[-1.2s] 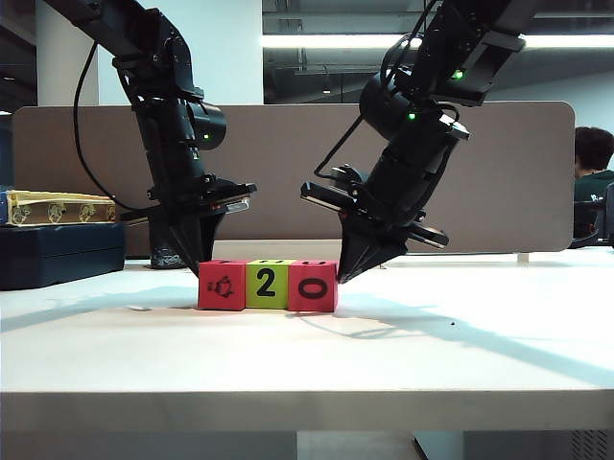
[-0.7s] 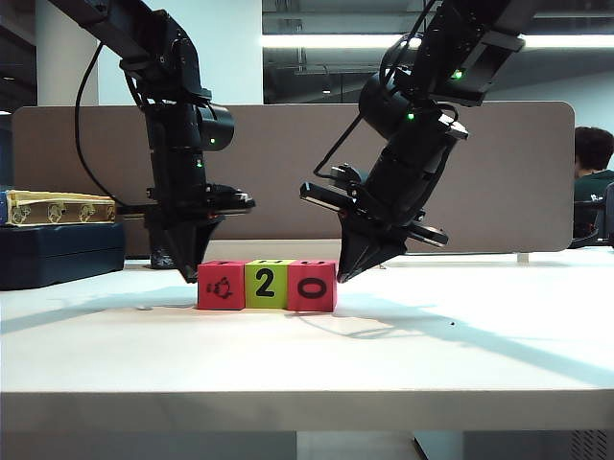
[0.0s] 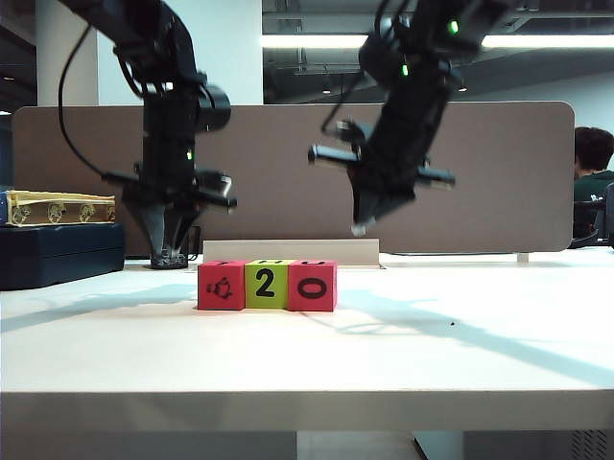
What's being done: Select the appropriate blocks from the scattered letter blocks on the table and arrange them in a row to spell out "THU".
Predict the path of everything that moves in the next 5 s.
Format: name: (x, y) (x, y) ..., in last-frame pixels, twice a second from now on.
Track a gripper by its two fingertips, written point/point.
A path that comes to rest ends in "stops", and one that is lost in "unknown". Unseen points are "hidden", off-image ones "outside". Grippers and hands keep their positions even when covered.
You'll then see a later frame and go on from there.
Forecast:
robot's left gripper: (160, 256)/(173, 260) (163, 171)/(165, 171) (182, 80)/(183, 79) outside (6, 84)/(6, 84) (6, 232)/(7, 232) (6, 218)/(7, 218) outside outside outside outside
robot's right gripper: (358, 235)/(359, 235) (378, 179)/(379, 179) (387, 85)/(389, 86) outside (592, 40)/(593, 40) outside (610, 234)/(612, 234) stops

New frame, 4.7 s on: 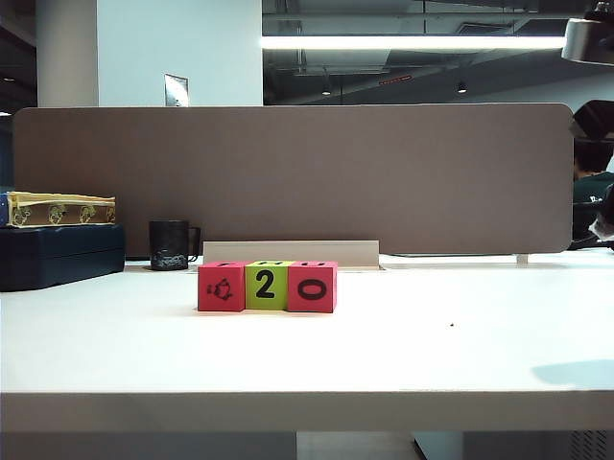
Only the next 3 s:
robot's right gripper: (610, 234)/(612, 234) (610, 234)/(612, 234) outside outside outside outside outside

